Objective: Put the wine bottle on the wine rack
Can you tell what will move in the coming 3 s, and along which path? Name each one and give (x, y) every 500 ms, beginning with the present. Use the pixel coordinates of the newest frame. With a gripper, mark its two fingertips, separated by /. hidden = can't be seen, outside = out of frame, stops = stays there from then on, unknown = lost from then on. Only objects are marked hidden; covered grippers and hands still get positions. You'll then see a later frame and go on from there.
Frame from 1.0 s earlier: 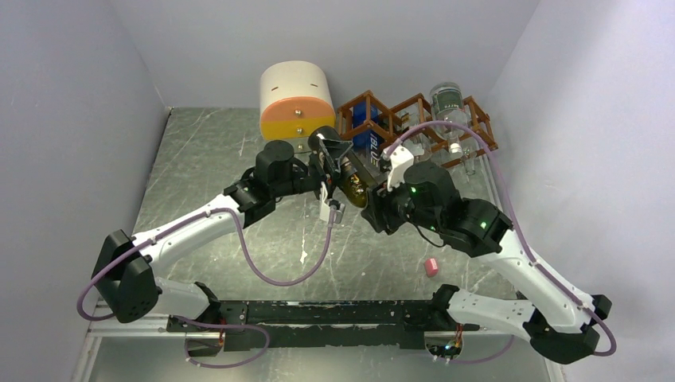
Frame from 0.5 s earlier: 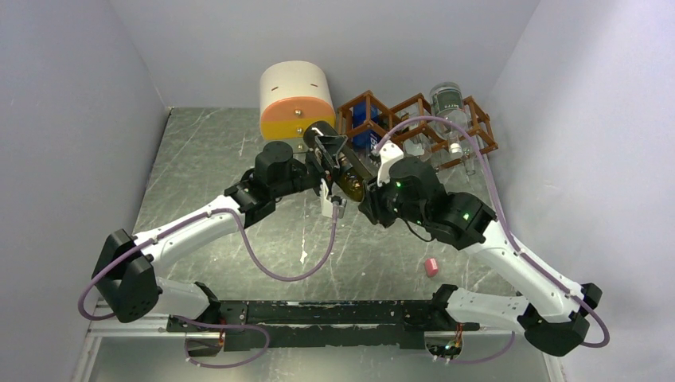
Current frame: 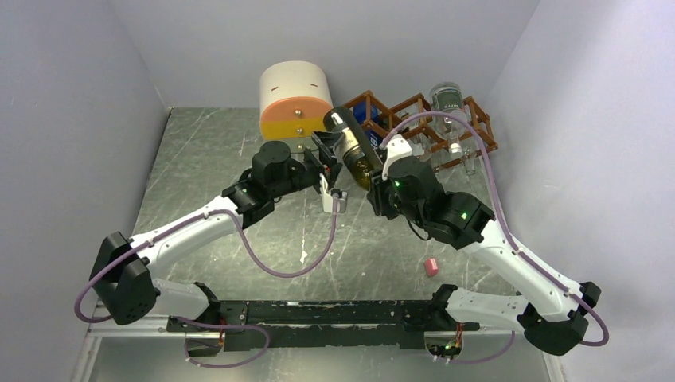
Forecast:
dark wine bottle: (356, 151) (381, 103) (395, 110) (396, 115) stops
robot's left gripper: (345, 136)/(343, 165) (320, 128)/(333, 160) (295, 173)/(323, 185) (294, 207)/(322, 214) (293, 197)/(321, 203) (282, 183)/(311, 189) (239, 160)/(273, 166)
robot's right gripper: (370, 194)/(380, 190) (385, 149)/(396, 148) (397, 145)/(406, 146) (389, 146)/(398, 148) (385, 144)/(403, 147) (388, 142)/(417, 149) (426, 158)/(456, 173)

